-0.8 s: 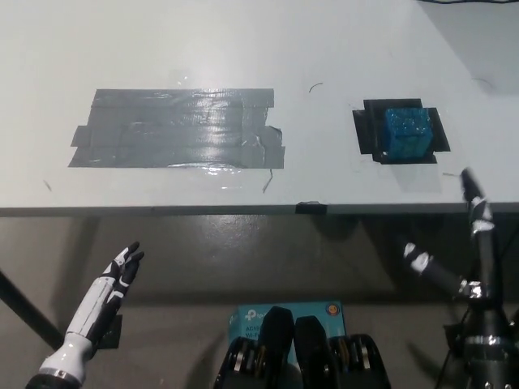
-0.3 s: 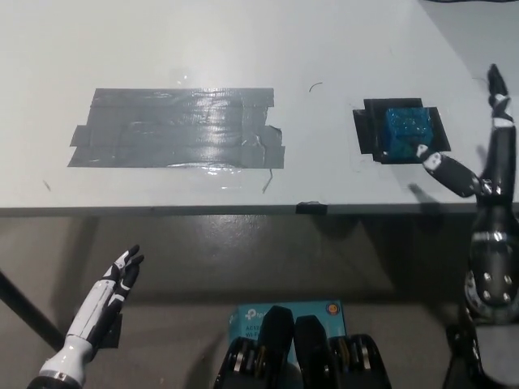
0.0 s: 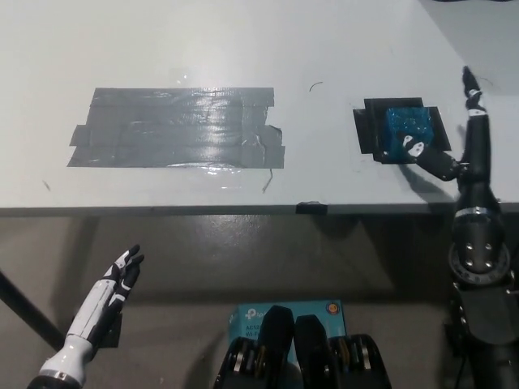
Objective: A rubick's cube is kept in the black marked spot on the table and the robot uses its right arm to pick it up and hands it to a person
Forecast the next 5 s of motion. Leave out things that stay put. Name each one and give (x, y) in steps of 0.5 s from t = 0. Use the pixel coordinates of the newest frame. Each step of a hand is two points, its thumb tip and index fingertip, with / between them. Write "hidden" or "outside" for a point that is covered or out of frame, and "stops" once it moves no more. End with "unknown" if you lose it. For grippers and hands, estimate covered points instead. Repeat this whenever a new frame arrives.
blue cube: (408, 133) (408, 133) (408, 133) (408, 133) (408, 131) (412, 127) (416, 125) (417, 96) (422, 31) (401, 1) hidden
left robot hand: (142, 258)/(137, 247) (143, 249)/(139, 238) (144, 246)/(140, 235) (144, 244)/(140, 234) (144, 241)/(141, 232) (145, 236)/(142, 226) (146, 232)/(142, 221) (145, 232)/(142, 222) (145, 233)/(142, 222) (148, 230)/(144, 220) (148, 241)/(146, 216)
right robot hand: (400, 135)/(465, 68) (384, 147)/(442, 84) (378, 151)/(433, 95) (377, 148)/(426, 93) (378, 143)/(425, 90) (389, 128)/(411, 97) (394, 126)/(425, 86) (400, 95)/(431, 50) (403, 28)/(462, 0) (387, 0)/(454, 0) (314, 0)/(357, 0)
human hand: outside outside outside outside outside outside outside outside (311, 16)/(332, 49) (274, 80)/(306, 138) (272, 68)/(303, 122)

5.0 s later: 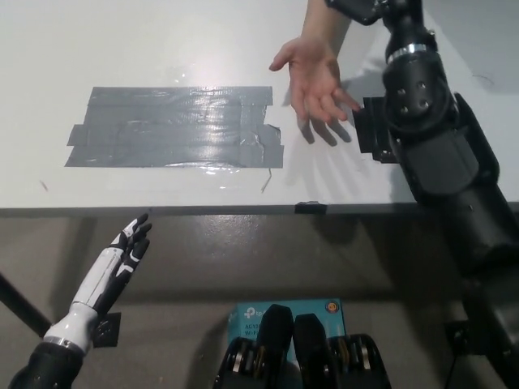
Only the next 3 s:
left robot hand: (148, 241)/(146, 216) (149, 237)/(148, 211) (151, 237)/(150, 211) (152, 238)/(151, 211) (155, 241)/(150, 213) (165, 249)/(149, 217) (165, 252)/(150, 220)
right robot hand: (314, 0)/(357, 0) (303, 33)/(332, 2) (297, 61)/(331, 13) (297, 55)/(341, 14) (311, 24)/(371, 2) (339, 120)/(400, 33) (423, 203)/(491, 126)
human hand: (272, 68)/(303, 122) (271, 45)/(301, 91) (281, 50)/(300, 79) (288, 53)/(300, 71) outside outside outside

